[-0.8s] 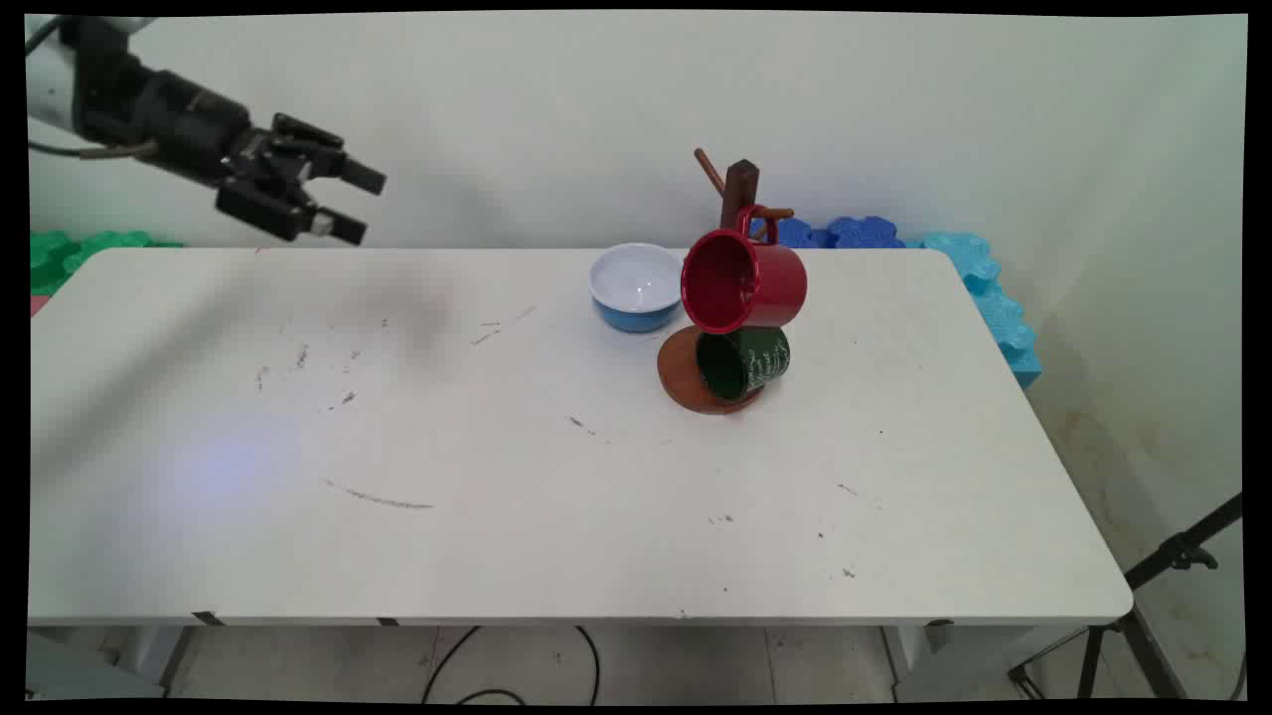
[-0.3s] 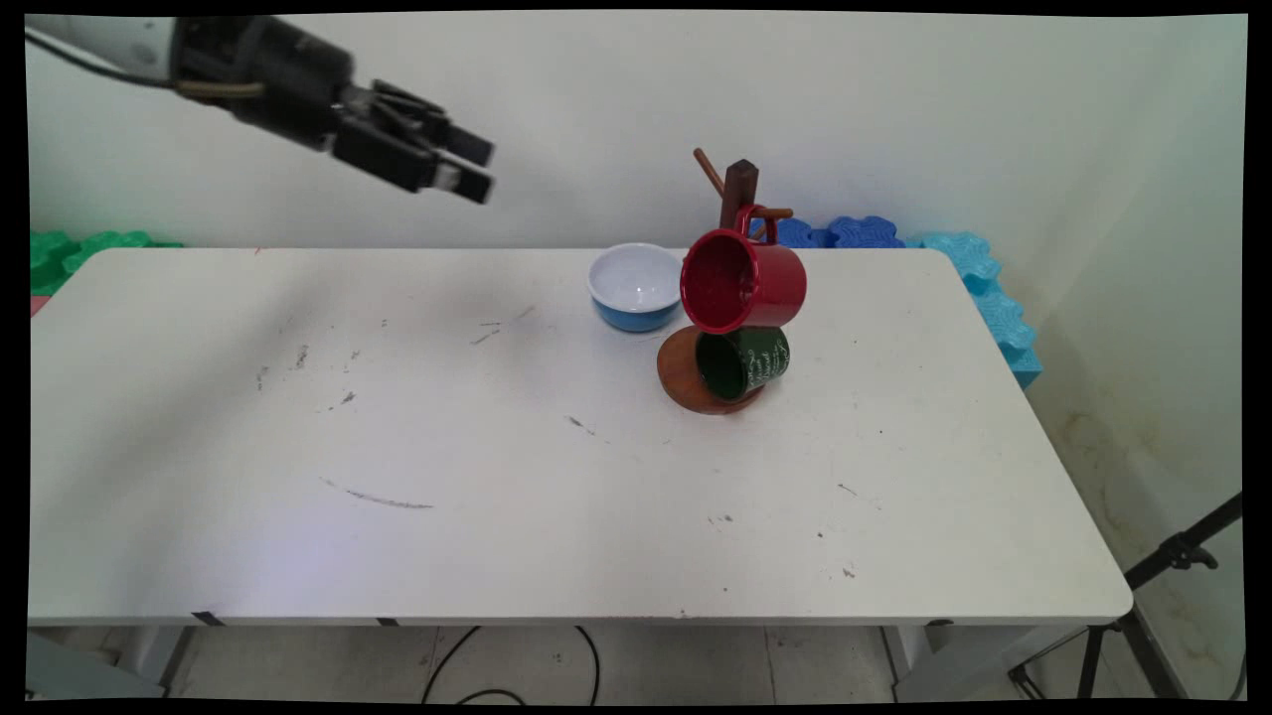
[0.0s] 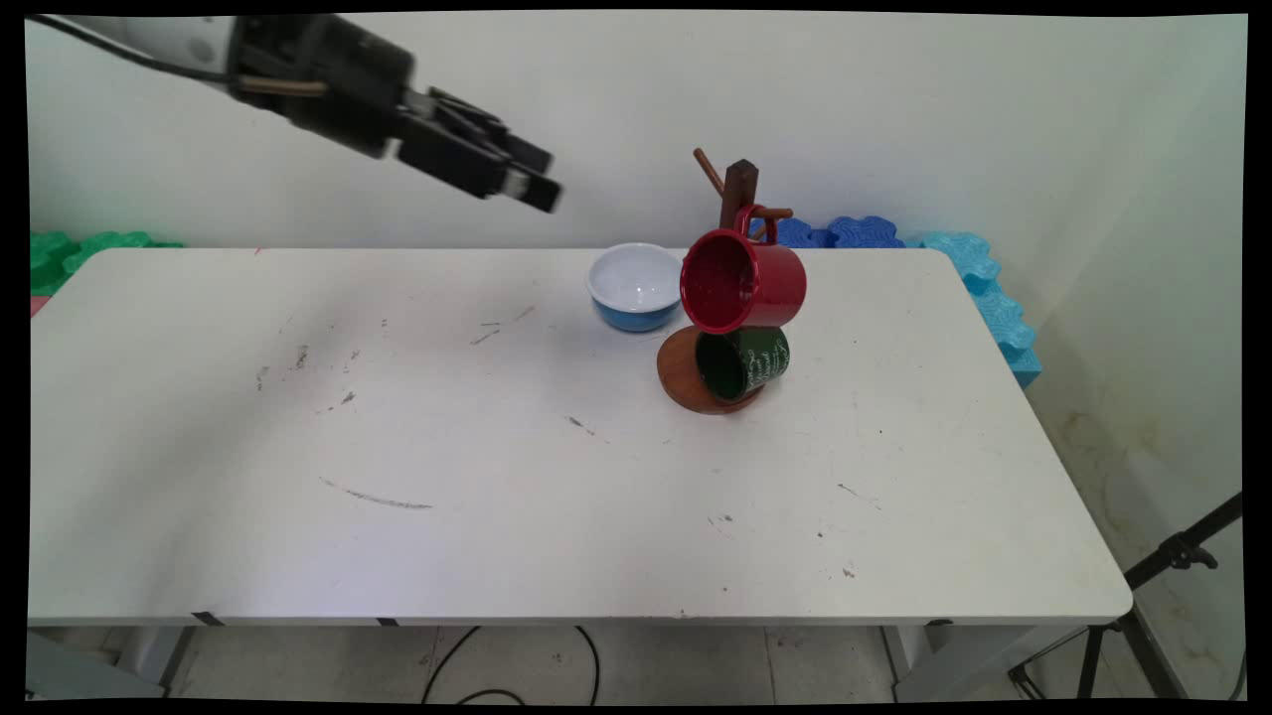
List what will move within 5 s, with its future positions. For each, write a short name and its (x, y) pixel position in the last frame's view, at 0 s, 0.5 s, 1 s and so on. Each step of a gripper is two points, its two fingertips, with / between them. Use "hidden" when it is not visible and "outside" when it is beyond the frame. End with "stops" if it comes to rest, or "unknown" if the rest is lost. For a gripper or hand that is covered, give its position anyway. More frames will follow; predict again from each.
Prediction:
red mug: (743, 278) (743, 278) (743, 278) (743, 278) (743, 278) (745, 278) (771, 280) (774, 267) (776, 254) (726, 250) (642, 252)
robot gripper: (556, 199)/(549, 167) (683, 247)/(668, 232) (761, 290)/(729, 272) (803, 320)/(754, 288) (827, 330)/(769, 296) (822, 329)/(766, 294) (805, 312)/(783, 300) (809, 298)/(789, 286) (813, 284)/(795, 272) (757, 282)/(743, 269) (660, 288)/(653, 274)

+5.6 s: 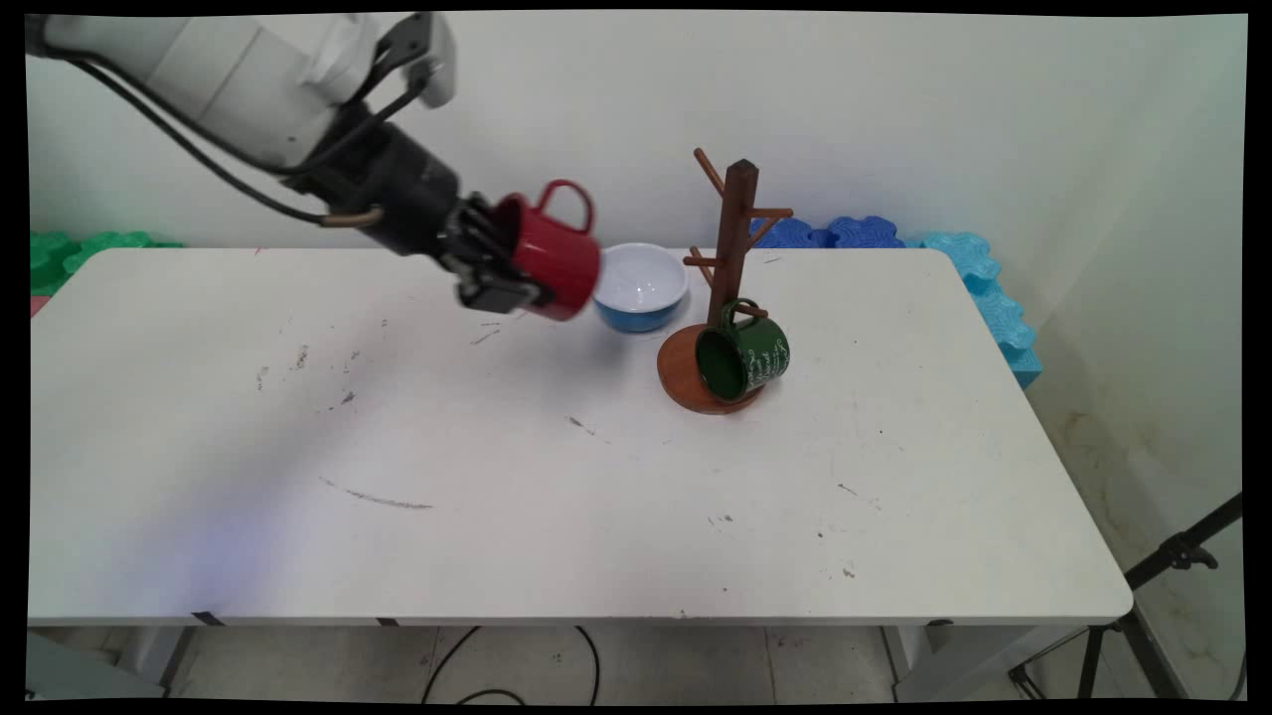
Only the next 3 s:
red mug: (541, 254) (470, 262) (478, 287) (501, 310) (530, 331) (557, 348) (570, 352)
robot gripper: (545, 296)/(545, 280) (468, 305)/(472, 291) (470, 328)/(474, 314) (487, 348)/(492, 334) (512, 365)/(518, 352) (540, 379)/(545, 365) (554, 379)/(559, 365)

